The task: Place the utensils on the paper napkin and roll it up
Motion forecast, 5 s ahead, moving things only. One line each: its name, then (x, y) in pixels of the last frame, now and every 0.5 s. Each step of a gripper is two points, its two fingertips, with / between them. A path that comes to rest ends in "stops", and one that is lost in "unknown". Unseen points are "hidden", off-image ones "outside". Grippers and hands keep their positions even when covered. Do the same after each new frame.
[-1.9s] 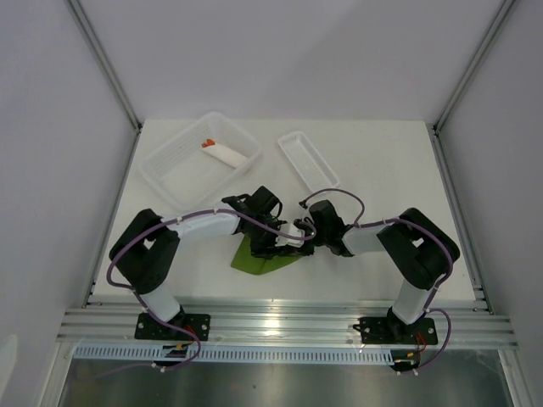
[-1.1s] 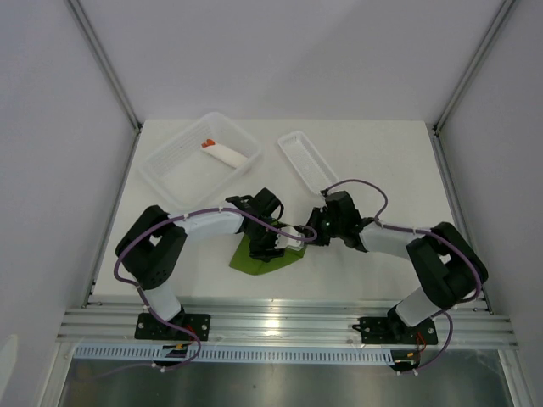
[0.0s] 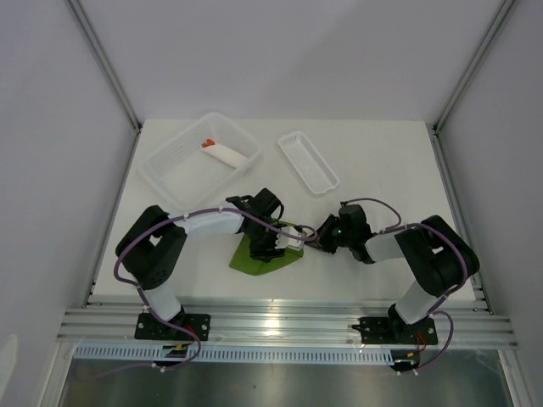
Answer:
green paper napkin: (265, 249) (265, 249) (264, 249) (262, 250) (259, 250) (255, 249) stops
robot's left gripper: (271, 249)/(269, 262) (271, 249)/(269, 262) (271, 248)/(269, 262) (271, 248)/(269, 262) (271, 249)/(269, 263) (266, 244)/(266, 263) (259, 229)/(271, 247) (262, 221)/(278, 239) (258, 223)/(273, 238) (256, 233)/(266, 241) (259, 244)/(259, 244)
robot's right gripper: (304, 241)/(304, 241) (294, 244)/(294, 244) (286, 250)/(286, 250) (285, 242)/(285, 242) (274, 246)/(274, 246) stops

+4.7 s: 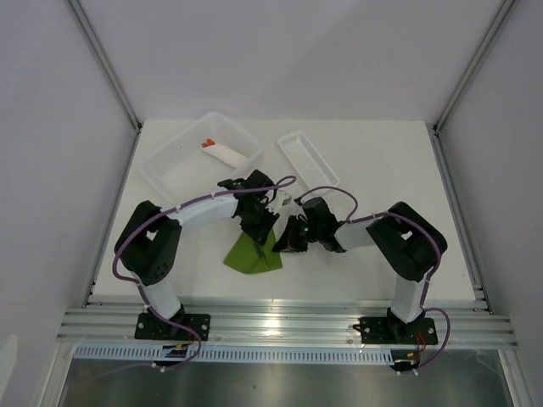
green paper napkin: (255, 250) (251, 246) (251, 247) (251, 247) (251, 247) (250, 246) (249, 246) (249, 246) (251, 245) (258, 242) (265, 242)
robot's left gripper: (260, 241)/(264, 244) (253, 247)/(253, 247) (252, 248)/(252, 248) (249, 247)/(252, 249) (249, 246)/(250, 247) (234, 235)/(247, 242) (215, 241)/(229, 247) (217, 250)/(227, 254) (227, 254)/(227, 254) (247, 240)/(247, 240) (262, 238)/(262, 238)
robot's right gripper: (273, 249)/(273, 249) (274, 243)/(274, 243) (264, 242)/(264, 242) (259, 244)/(259, 244) (256, 245)/(256, 245) (253, 245)/(253, 245) (253, 245)/(253, 245) (254, 244)/(254, 244) (255, 244)/(255, 244) stops

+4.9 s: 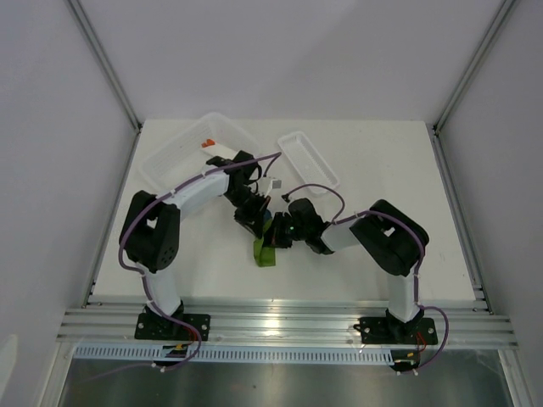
robot's left gripper: (261, 238)/(261, 238) (262, 242)/(262, 242) (262, 242)/(262, 242) (273, 240)/(273, 240) (276, 246)/(276, 246) (278, 245)/(278, 245) (279, 245)/(279, 245) (279, 243)/(281, 244) (276, 235)/(286, 239) (270, 222)/(276, 225) (267, 245)/(273, 249)
robot's right gripper: (258, 243)/(258, 243) (268, 239)/(268, 239) (275, 235)/(278, 236) (272, 239)/(272, 239) (272, 241)/(272, 241) (284, 239)/(291, 241) (274, 249)/(290, 249) (274, 250)/(283, 250) (281, 250)/(281, 250) (282, 251)/(282, 251) (276, 253)/(283, 254)

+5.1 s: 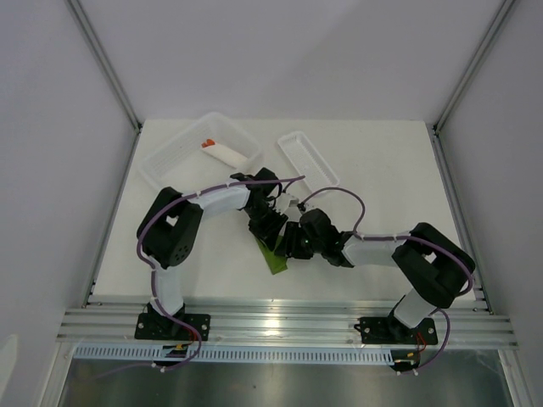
green paper napkin: (271, 247) (271, 247) (273, 248) (277, 249) (278, 250) (276, 250) (275, 250) (273, 246) (274, 243) (278, 234) (281, 231)
blue plastic spoon: hidden hidden hidden hidden hidden hidden hidden (271, 239) (271, 236) (276, 229) (279, 225)
robot's left gripper: (267, 245)/(273, 249) (267, 245)/(273, 250) (267, 240)/(275, 246) (258, 231)/(268, 237) (261, 244)/(269, 250) (261, 244)/(269, 250) (258, 237)/(267, 243) (247, 204)/(257, 211) stops
robot's right gripper: (276, 252)/(286, 252) (275, 247)/(284, 248) (281, 250)/(281, 250) (286, 249)/(286, 249) (283, 252)/(287, 253) (279, 251)/(280, 251) (282, 252)/(282, 252) (281, 245)/(281, 245) (281, 242)/(281, 242) (282, 233)/(282, 233) (285, 229)/(285, 229)

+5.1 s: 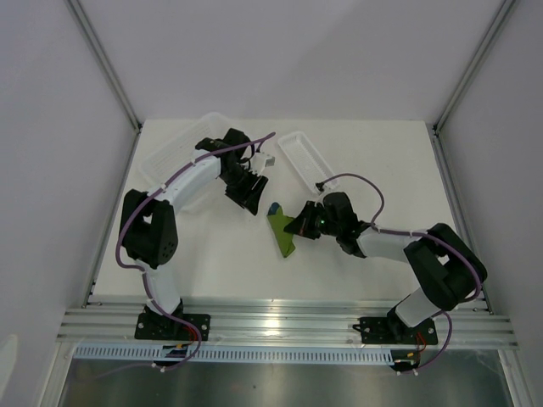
green paper napkin: (282, 230) (283, 224) (284, 218) (283, 202) (282, 179) (283, 165) (281, 155) (279, 150) (275, 153) (273, 154) (271, 159)
blue plastic spoon: (280, 224) (281, 218) (283, 212) (283, 195) (282, 171) (283, 156) (281, 147) (280, 142) (275, 145) stops
robot's left gripper: (246, 207)/(256, 213) (247, 209)/(257, 215) (248, 210)/(258, 215) (243, 188)/(255, 192) (246, 194)/(259, 194) (255, 194)/(264, 191) (266, 187)/(270, 181) (272, 177)/(273, 172) (276, 175)/(276, 169) (277, 173)/(277, 171) (275, 179)/(276, 179)
robot's right gripper: (285, 228)/(285, 228) (286, 225)/(286, 225) (287, 215)/(287, 215) (286, 196)/(286, 196) (284, 175)/(284, 175) (286, 165)/(286, 165) (284, 153)/(284, 153) (282, 149)/(282, 149) (276, 153)/(276, 153) (273, 153)/(273, 153) (275, 158)/(275, 158)

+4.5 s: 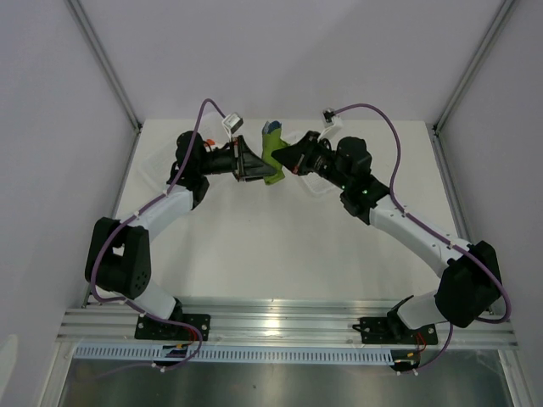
green paper napkin: (273, 154) (271, 159) (271, 164) (269, 166) (269, 168) (269, 170) (269, 164) (266, 153) (264, 139) (259, 134) (258, 135)
blue plastic spoon: (274, 147) (273, 146) (273, 152) (273, 155) (274, 157) (273, 157) (273, 151) (271, 140) (268, 131) (262, 128) (262, 127)
blue plastic fork: (270, 148) (266, 147) (266, 151) (264, 156) (264, 157) (264, 155) (264, 148) (260, 137) (258, 128) (251, 123) (249, 119)
blue plastic knife: hidden (276, 148) (277, 155) (277, 158) (277, 159) (276, 158) (276, 151) (274, 140) (272, 131) (266, 128) (266, 126)
robot's left gripper: (277, 173)/(277, 171) (275, 179)/(276, 179) (268, 187)/(268, 187) (264, 190)/(265, 191) (264, 192)/(265, 193) (262, 190)/(264, 192) (256, 181)/(262, 193) (246, 160)/(249, 174) (254, 156)/(256, 171) (262, 159)/(262, 164) (263, 160)/(263, 161)
robot's right gripper: (273, 153)/(273, 153) (275, 158)/(275, 158) (286, 167)/(300, 167) (267, 170)/(279, 165) (261, 165)/(266, 162) (263, 161)/(263, 161) (264, 153)/(264, 153) (260, 148)/(260, 148) (255, 133)/(255, 133) (249, 133)/(249, 133) (249, 137)/(249, 124)

